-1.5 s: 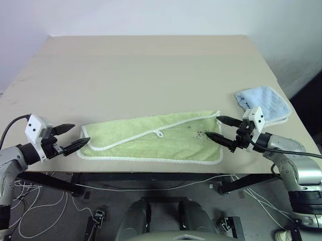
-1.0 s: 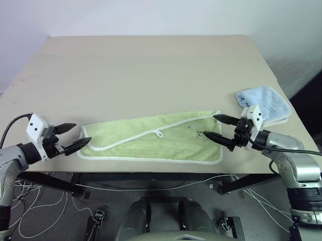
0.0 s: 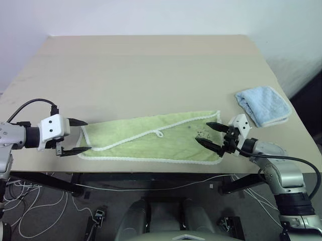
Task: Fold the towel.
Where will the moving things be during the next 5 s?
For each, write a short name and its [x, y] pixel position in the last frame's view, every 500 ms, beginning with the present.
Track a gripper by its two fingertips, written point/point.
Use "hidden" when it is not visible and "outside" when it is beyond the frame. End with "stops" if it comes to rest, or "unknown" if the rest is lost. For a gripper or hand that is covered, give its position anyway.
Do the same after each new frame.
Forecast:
green towel: [155, 139] [155, 139] [155, 139] [155, 139] [154, 139] [154, 138] [155, 135] [155, 119] [156, 103] [159, 91] [160, 67]
left gripper: [88, 124]/[92, 148] [91, 130]/[93, 147] [94, 137]/[94, 145] [96, 141]/[95, 145] [93, 138]/[92, 142] [95, 139]/[94, 143] [93, 135]/[93, 139] [83, 115]/[84, 119] [72, 95]/[75, 99] [70, 78]/[74, 82] [74, 45]/[76, 48]
right gripper: [206, 124]/[195, 138] [206, 124]/[195, 139] [207, 124]/[195, 140] [207, 125]/[195, 140] [215, 103]/[205, 123] [216, 102]/[210, 119] [213, 109]/[214, 112] [225, 97]/[225, 101] [237, 85]/[237, 90] [244, 67]/[244, 72] [249, 31]/[249, 36]

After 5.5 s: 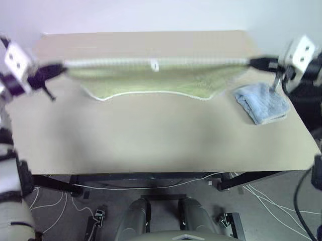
green towel: [156, 77] [154, 122] stops
left gripper: [65, 64]/[67, 69] [72, 128]/[75, 131] [77, 127]/[80, 130] [81, 119]/[84, 123] [87, 112]/[90, 115] [86, 108]/[91, 114] [74, 100]/[89, 113] [90, 104]/[103, 121] [115, 117]/[123, 136] [125, 124]/[133, 145] [130, 127]/[137, 147]
right gripper: [248, 60]/[248, 64] [238, 123]/[238, 128] [237, 124]/[236, 128] [237, 116]/[235, 120] [229, 108]/[228, 111] [224, 100]/[220, 107] [236, 86]/[224, 102] [222, 115]/[222, 123] [210, 126]/[215, 137] [214, 119]/[218, 136] [221, 122]/[223, 129]

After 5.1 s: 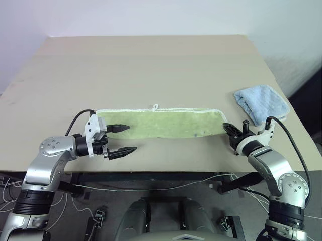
green towel: [156, 123] [173, 122] [163, 123] [156, 123] [155, 123] [155, 123] [155, 123] [157, 123] [158, 124] [150, 123] [142, 122]
left gripper: [130, 127]/[137, 148] [131, 127]/[139, 147] [133, 126]/[141, 146] [133, 129]/[142, 148] [127, 130]/[139, 145] [118, 136]/[130, 141] [114, 143]/[123, 138] [116, 135]/[120, 128] [117, 128]/[119, 122] [113, 118]/[115, 115] [110, 109]/[112, 108]
right gripper: [223, 124]/[224, 127] [236, 113]/[238, 116] [203, 106]/[204, 108] [163, 122]/[164, 124] [167, 116]/[165, 119] [174, 107]/[169, 112] [171, 118]/[171, 120] [175, 104]/[175, 105] [175, 103]/[175, 104] [177, 103]/[177, 105] [179, 104]/[179, 106]

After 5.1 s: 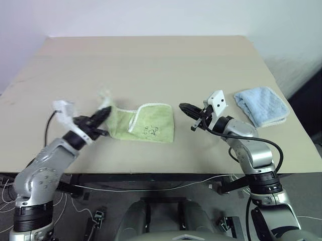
green towel: [140, 122] [147, 123] [150, 124] [150, 124] [150, 124] [149, 124] [149, 124] [150, 124] [154, 124] [157, 124] [126, 108]
left gripper: [110, 107]/[111, 107] [146, 118]/[147, 119] [167, 128]/[167, 129] [159, 126]/[160, 127] [152, 124]/[153, 126] [145, 124]/[147, 125] [131, 125]/[134, 122] [129, 125]/[134, 120] [143, 125]/[146, 122] [149, 126]/[150, 125] [116, 110]/[118, 108]
right gripper: [179, 104]/[179, 106] [182, 104]/[182, 106] [185, 104]/[184, 106] [176, 111]/[175, 113] [166, 118]/[166, 120] [161, 122]/[161, 124] [168, 118]/[168, 119] [173, 115]/[173, 117] [176, 115]/[176, 117] stops

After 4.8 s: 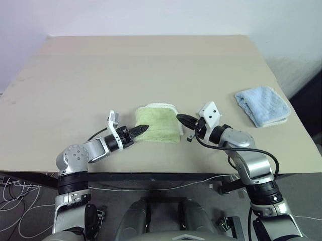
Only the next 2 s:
green towel: [157, 124] [79, 84] [37, 115] [34, 117] [35, 117]
left gripper: [147, 127]/[149, 126] [70, 83]/[71, 82] [36, 124]/[36, 122] [32, 130]/[31, 124] [107, 112]/[124, 114]
right gripper: [177, 115]/[177, 117] [179, 113]/[179, 114] [178, 112]/[178, 114] [177, 113]/[177, 115] [180, 109]/[180, 111]

